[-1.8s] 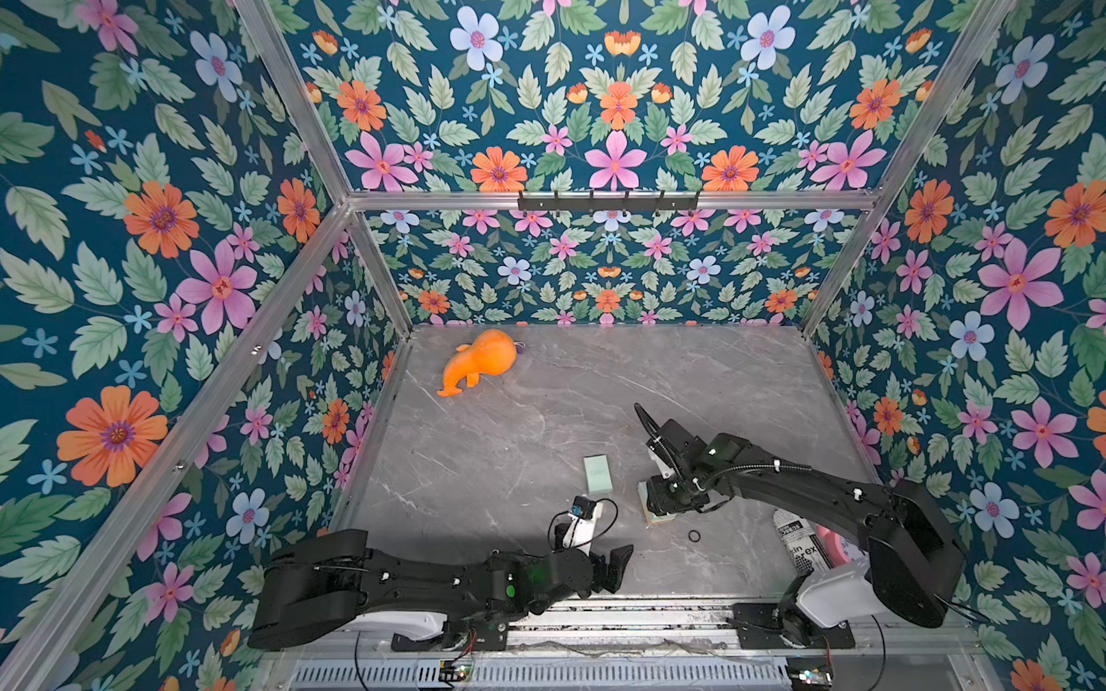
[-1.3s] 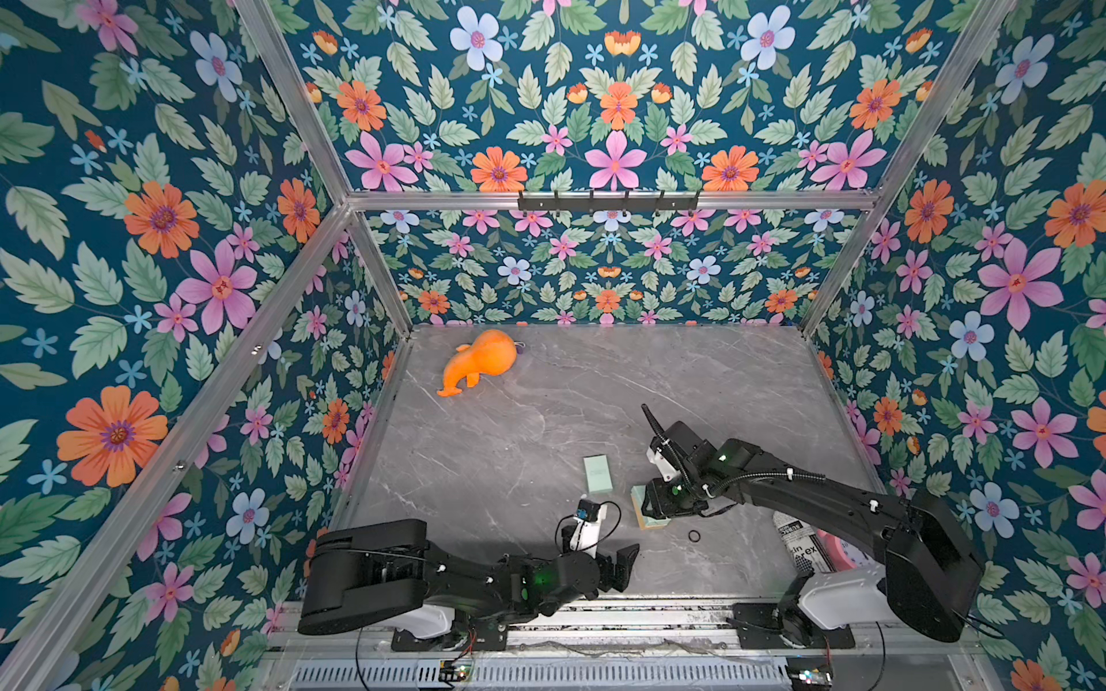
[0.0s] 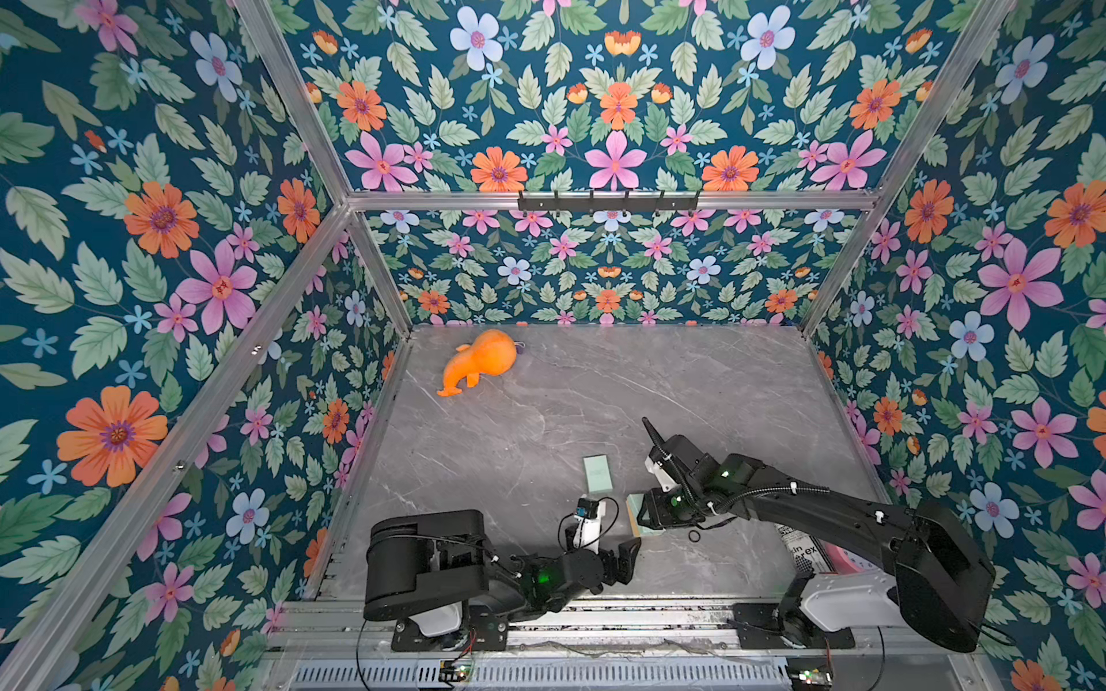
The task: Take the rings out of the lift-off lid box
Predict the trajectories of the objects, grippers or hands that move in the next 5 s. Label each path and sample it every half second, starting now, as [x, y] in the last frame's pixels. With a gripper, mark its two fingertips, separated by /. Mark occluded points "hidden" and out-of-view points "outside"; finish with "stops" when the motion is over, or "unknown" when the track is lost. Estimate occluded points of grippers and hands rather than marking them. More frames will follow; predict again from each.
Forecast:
robot's left gripper: [600, 526]/[638, 538] [598, 526]/[635, 537] [589, 524]/[625, 533] [557, 505]/[597, 510] [526, 505]/[571, 504] [517, 506]/[563, 503] [490, 484]/[536, 473] [493, 478]/[540, 469] [508, 486]/[553, 483] [554, 487]/[593, 512] [570, 476]/[608, 509]
robot's right gripper: [639, 522]/[657, 521] [633, 526]/[651, 524] [644, 532]/[663, 529] [641, 528]/[673, 520] [650, 531]/[655, 529] [632, 524]/[656, 518] [594, 475]/[625, 466] [585, 479]/[616, 468] [594, 478]/[614, 471] [598, 482]/[615, 477] [601, 496]/[617, 489]

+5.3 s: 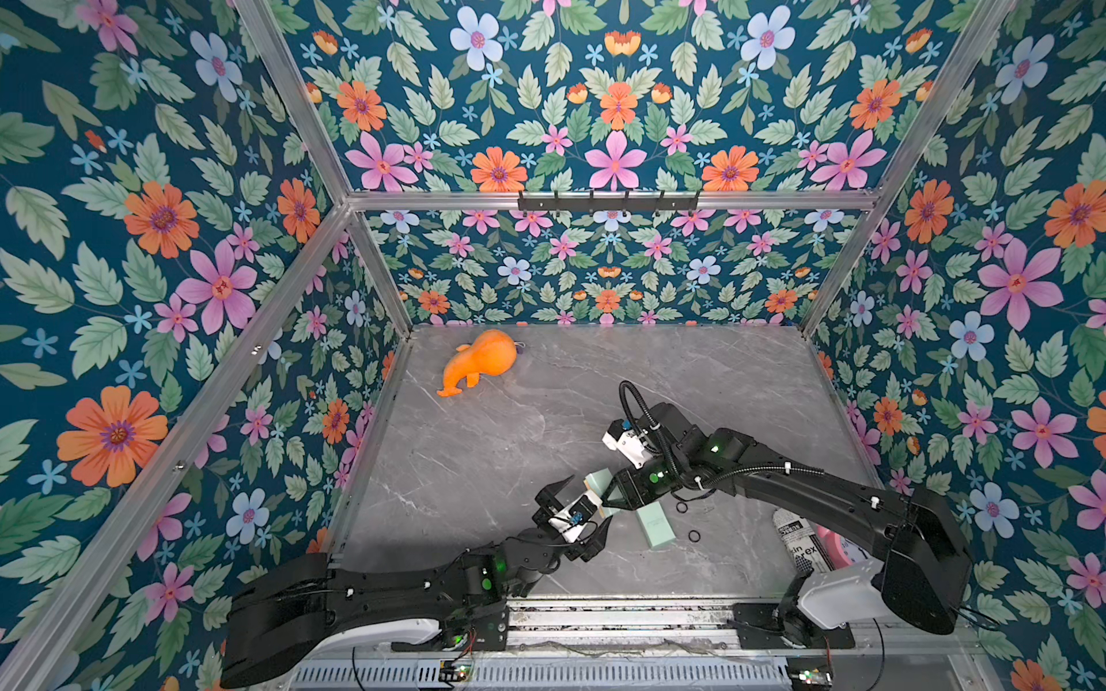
mint green box lid: [603, 487] [601, 488] [599, 489] [598, 489] [598, 489] [621, 478] [658, 471] [678, 471] stops
robot's left gripper: [574, 477]/[609, 513] [580, 478]/[612, 516] [579, 479]/[609, 514] [581, 482]/[606, 513] [582, 482]/[607, 512] [572, 482]/[599, 508] [565, 491]/[598, 507] [570, 502]/[614, 514] [565, 481]/[612, 489] [541, 464]/[587, 469] [526, 478]/[565, 472]
robot's right gripper: [602, 502]/[617, 495] [602, 506]/[615, 499] [600, 505]/[612, 497] [598, 506]/[611, 498] [600, 505]/[612, 497] [613, 496]/[626, 489] [656, 477]/[674, 477] [673, 478]/[693, 479] [670, 479]/[701, 479] [664, 465]/[699, 464] [613, 495]/[635, 494]

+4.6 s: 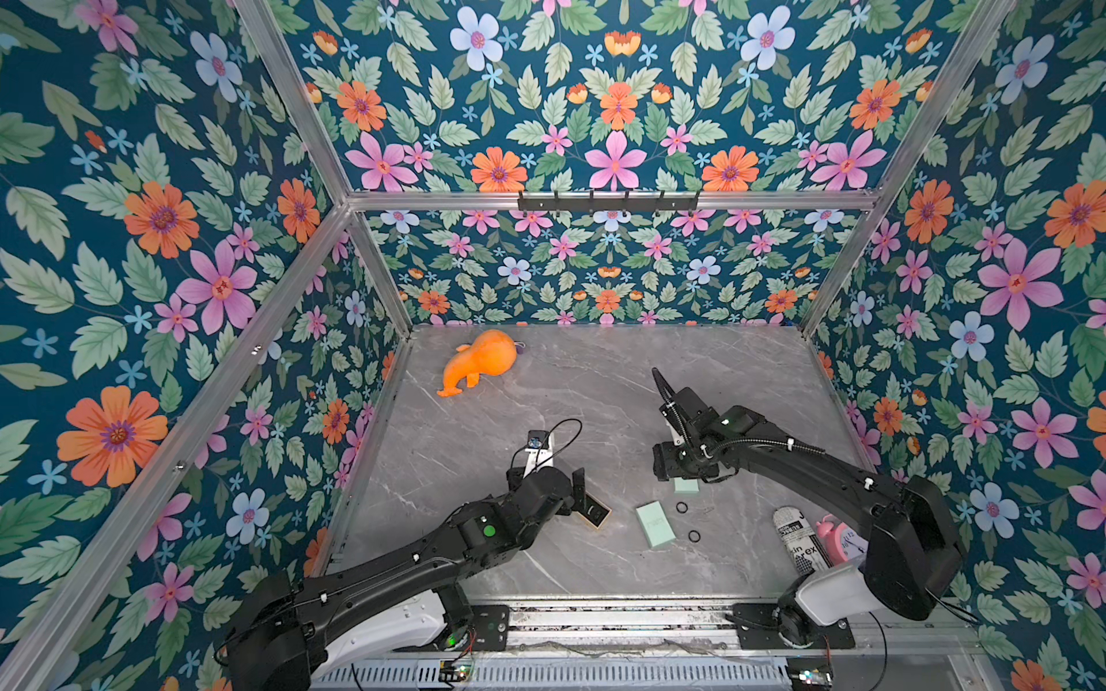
robot's left gripper: [538, 468]/[583, 472] [525, 479]/[563, 472] [515, 479]/[553, 470] [512, 484]/[550, 474] [524, 501]/[557, 489] [539, 503]/[570, 493] [553, 499]/[579, 491] [556, 501]/[578, 494] [563, 502]/[583, 497] [568, 502]/[582, 498] [574, 499]/[584, 496]
robot's right gripper: [655, 470]/[687, 468] [604, 501]/[626, 500] [569, 533]/[590, 531] [591, 516]/[612, 515] [599, 501]/[615, 497] [602, 501]/[614, 498] [605, 502]/[615, 499] [602, 496]/[616, 492] [601, 499]/[611, 496] stops

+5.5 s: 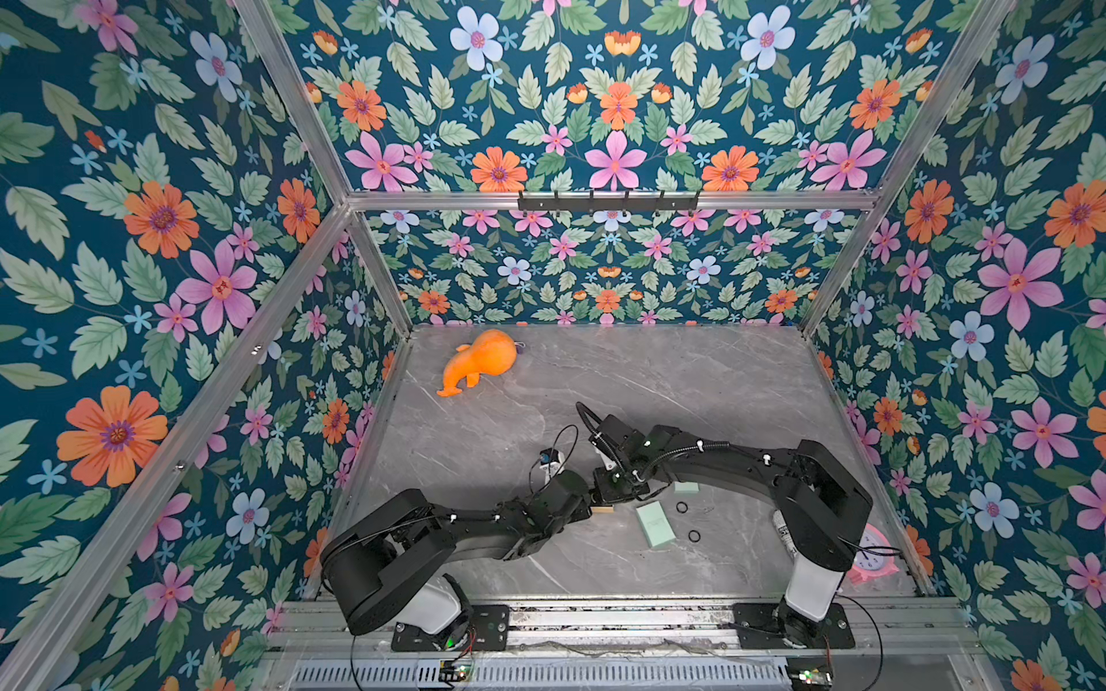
tan box base with black lining: [596, 498] [593, 498] [589, 500] [581, 504] [577, 505] stops
robot's left gripper: [577, 498]/[584, 496] [576, 497]/[583, 495] [568, 500]/[576, 498] [558, 506]/[565, 503] [557, 507]/[565, 503] [552, 510]/[560, 506] stops
robot's right gripper: [603, 497]/[606, 497] [610, 492]/[613, 492] [626, 482]/[628, 482] [629, 482]/[637, 483] [606, 489]/[620, 487] [611, 488]/[623, 488] [624, 496]/[635, 496] [626, 477]/[637, 476] [619, 463]/[628, 462] [603, 468]/[613, 465] [573, 505]/[582, 502]

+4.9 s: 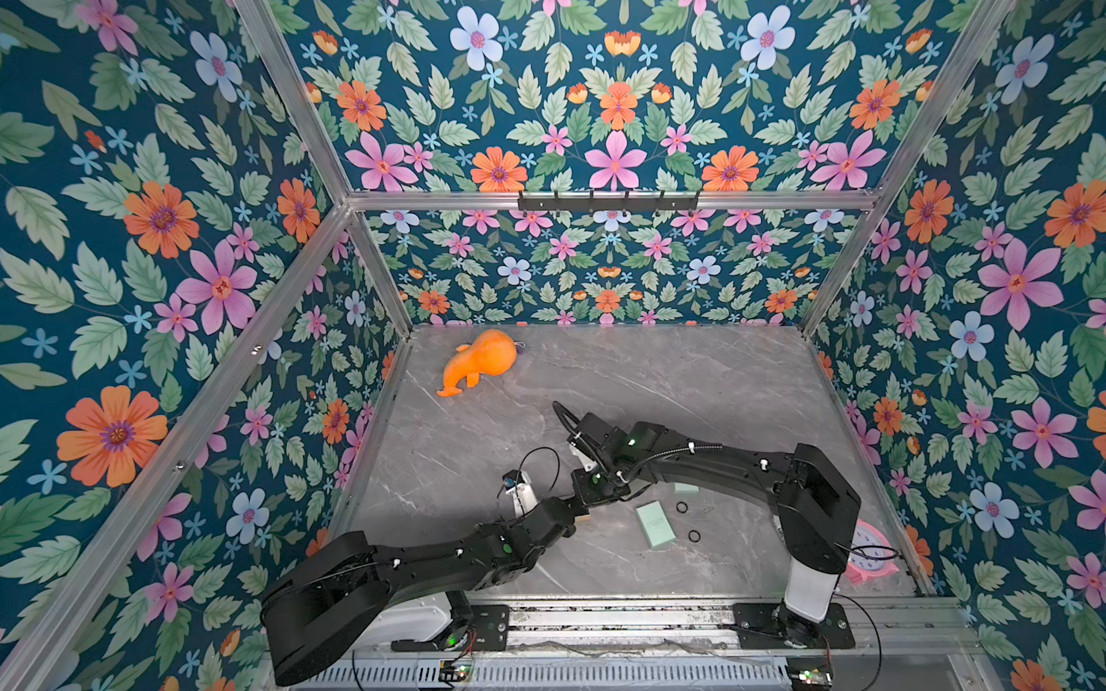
robot's left gripper: [549, 508]/[556, 504] [545, 510]/[552, 506] [543, 512]/[550, 507] [544, 511]/[551, 507] [543, 512]/[549, 508] [544, 512]/[550, 508] [549, 510]/[554, 506] [554, 507]/[560, 504] [563, 484]/[572, 480] [551, 467]/[578, 456] [561, 515]/[595, 498]
robot's right gripper: [577, 501]/[586, 499] [566, 504]/[575, 502] [565, 509]/[574, 506] [562, 510]/[570, 507] [565, 510]/[570, 508] [567, 508]/[568, 508] [573, 508]/[575, 508] [583, 503]/[584, 503] [621, 497]/[622, 497] [626, 494]/[627, 494] [629, 479]/[649, 478]

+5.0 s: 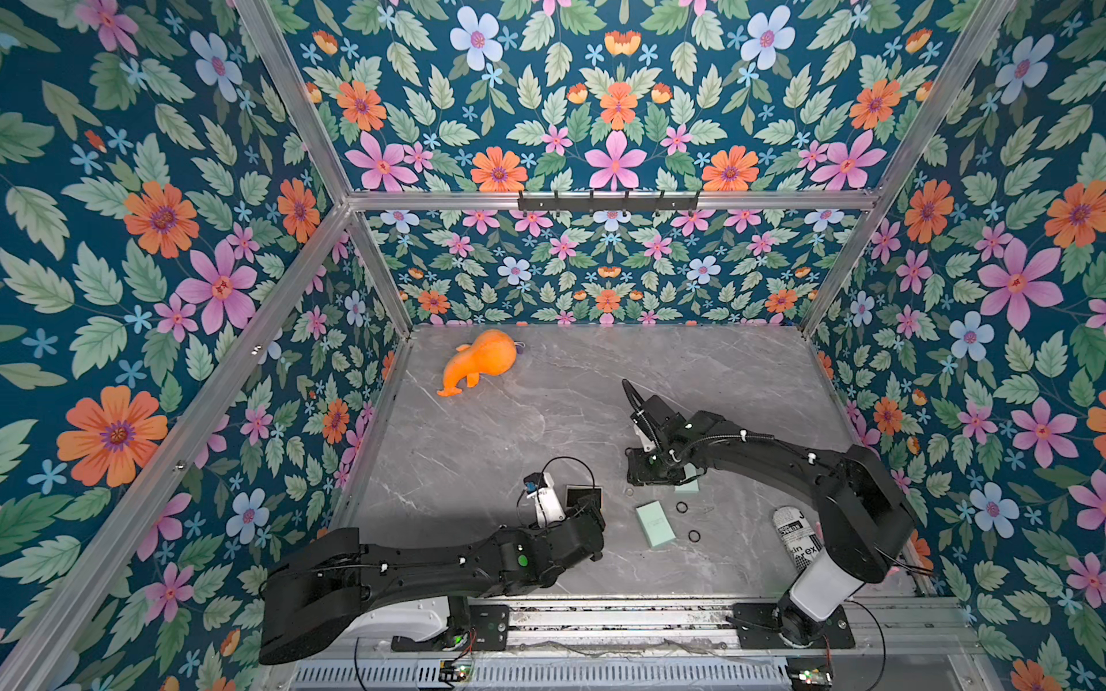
mint green box lid: [684, 473] [684, 473] [684, 473] [684, 473] [684, 473] [680, 469] [676, 465] [644, 469] [604, 477] stops
robot's left gripper: [561, 515]/[595, 498] [566, 512]/[598, 491] [570, 511]/[600, 487] [567, 492]/[596, 468] [574, 448]/[606, 427] [503, 448]/[548, 432] [457, 458]/[510, 449] [431, 454]/[487, 445] stops
robot's right gripper: [629, 479]/[649, 478] [662, 474]/[698, 475] [662, 475]/[701, 476] [663, 476]/[698, 477] [667, 478]/[696, 478] [672, 479]/[698, 479] [670, 473]/[690, 472] [623, 476]/[643, 473] [591, 482]/[612, 478] stops

